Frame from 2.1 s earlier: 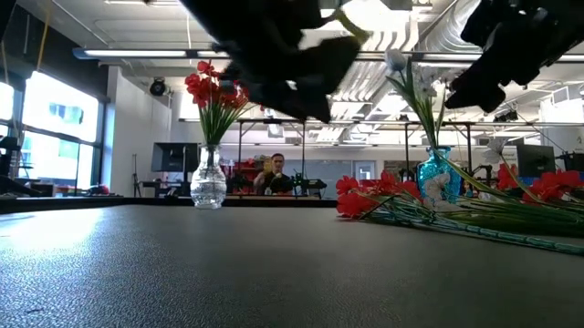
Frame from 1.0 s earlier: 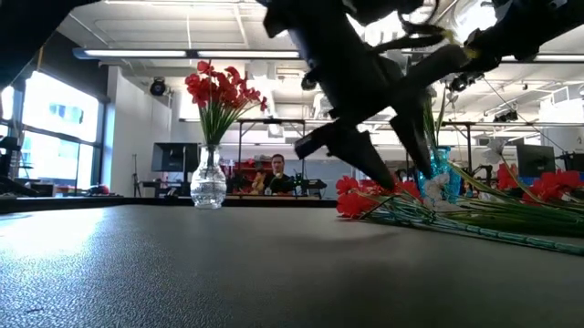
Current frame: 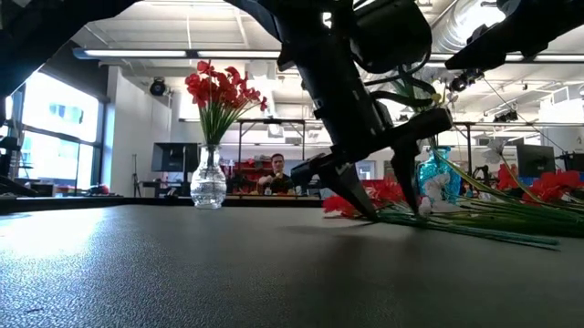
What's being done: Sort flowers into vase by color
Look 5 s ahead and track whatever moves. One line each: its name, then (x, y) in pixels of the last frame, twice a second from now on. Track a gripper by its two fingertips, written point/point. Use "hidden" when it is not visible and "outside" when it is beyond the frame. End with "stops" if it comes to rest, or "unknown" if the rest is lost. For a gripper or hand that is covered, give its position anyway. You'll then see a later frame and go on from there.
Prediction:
red artificial flower bunch: (404, 210) (402, 201) (358, 202) (352, 202) (353, 202) (351, 198) (311, 132) (271, 67) (251, 32) (254, 38) (251, 51)
left gripper: (377, 220)/(418, 215) (380, 215)/(389, 212) (248, 173)/(253, 171) (259, 183)/(266, 182) (294, 201)/(303, 202) (324, 214)/(335, 216) (291, 148)/(300, 148) (259, 82)/(264, 79) (244, 45)/(248, 39) (243, 55)/(249, 48) (238, 76)/(244, 69)

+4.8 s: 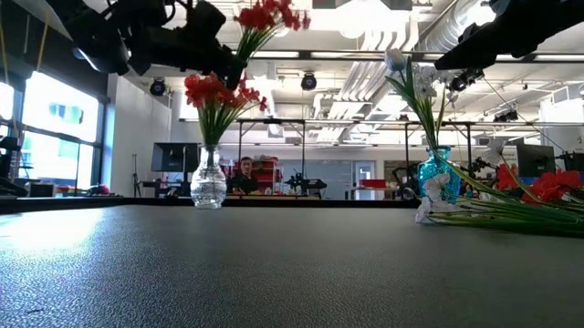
red artificial flower bunch: (256, 45) (244, 57) (233, 67) (230, 69) (224, 63) (220, 87) (227, 78) (229, 76) (230, 93) (233, 98) (233, 98)
left gripper: (240, 70)/(245, 63) (236, 82)/(242, 76) (233, 92)/(239, 86) (224, 87)/(234, 80) (214, 77)/(224, 70) (212, 97)/(222, 92) (210, 85)/(230, 78) (218, 76)/(232, 69) (224, 85)/(231, 80) (226, 86)/(234, 81) (224, 72)/(236, 65)

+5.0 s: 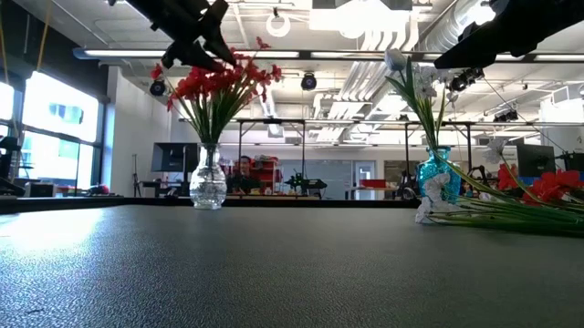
white artificial flower bunch: (504, 202) (504, 202) (504, 202) (504, 202) (504, 202) (504, 202) (504, 202) (504, 202) (478, 187) (453, 141) (492, 33)
left gripper: (224, 72)/(236, 65) (224, 74)/(231, 70) (216, 81)/(222, 77) outside outside outside (278, 129)/(286, 125) (308, 151)/(315, 146) (329, 166)/(336, 160) (336, 155)/(343, 150) (360, 109)/(367, 104)
right gripper: (436, 69)/(433, 63) (436, 69)/(433, 63) (436, 69)/(433, 63) (436, 68)/(433, 62) (435, 66)/(433, 61) (459, 76)/(450, 68) (509, 128)/(500, 121) (548, 188)/(533, 184) (527, 197)/(511, 193) (480, 149)/(469, 147) (456, 22)/(443, 26)

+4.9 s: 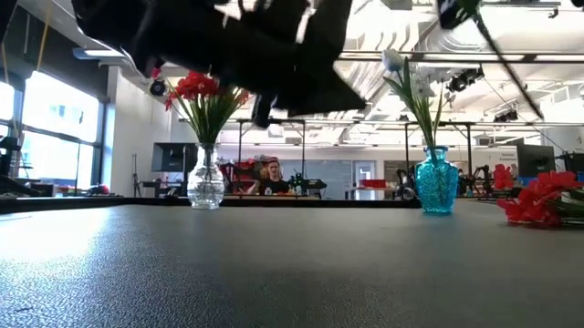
white artificial flower bunch: (486, 36) (514, 20) (517, 16) (504, 21) (491, 26) (478, 29) (434, 45) (384, 59) (387, 59) (390, 59) (422, 47)
left gripper: (360, 109)/(367, 104) outside outside outside outside outside outside (388, 20)/(400, 15) (388, 22)/(400, 17) (389, 24)/(401, 20) (387, 58)/(401, 55)
right gripper: (456, 22)/(443, 26) outside outside outside outside outside outside (415, 23)/(411, 16) (391, 20)/(388, 13) (393, 13)/(390, 6) (421, 19)/(418, 12)

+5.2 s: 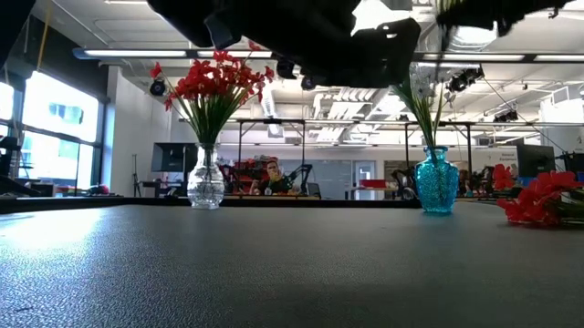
white artificial flower bunch: (443, 38) (442, 54) (440, 70) (440, 86) (437, 104) (439, 108) stops
left gripper: (385, 80)/(401, 77) (388, 83)/(404, 80) (391, 85)/(406, 82) (392, 86)/(408, 83) (392, 86)/(408, 83) (392, 86)/(408, 83) (389, 95)/(405, 92) (332, 199)/(340, 194) (351, 189)/(358, 185) (360, 106)/(367, 97) (345, 73)/(353, 64)
right gripper: (439, 25)/(435, 17) (435, 53)/(433, 45) (431, 81)/(431, 73) (432, 102)/(433, 94) (436, 103)/(431, 94) (446, 84)/(431, 75) (436, 57)/(431, 43) (388, 91)/(384, 83) (371, 94)/(364, 83) (473, 102)/(466, 95) (580, 125)/(576, 118)

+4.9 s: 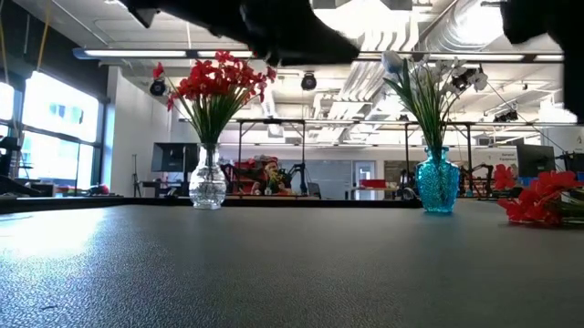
red artificial flower bunch: (542, 200) (542, 200) (525, 202) (443, 131) (362, 60) (328, 26) hidden (245, 77) (231, 60) (210, 45) (198, 41)
left gripper: (351, 62)/(360, 52) (321, 119)/(328, 112) (309, 130)/(318, 119) outside outside outside outside outside outside (206, 14)/(223, 7) outside
right gripper: (580, 125)/(576, 118) outside outside outside outside outside outside outside outside outside (293, 17)/(287, 4)

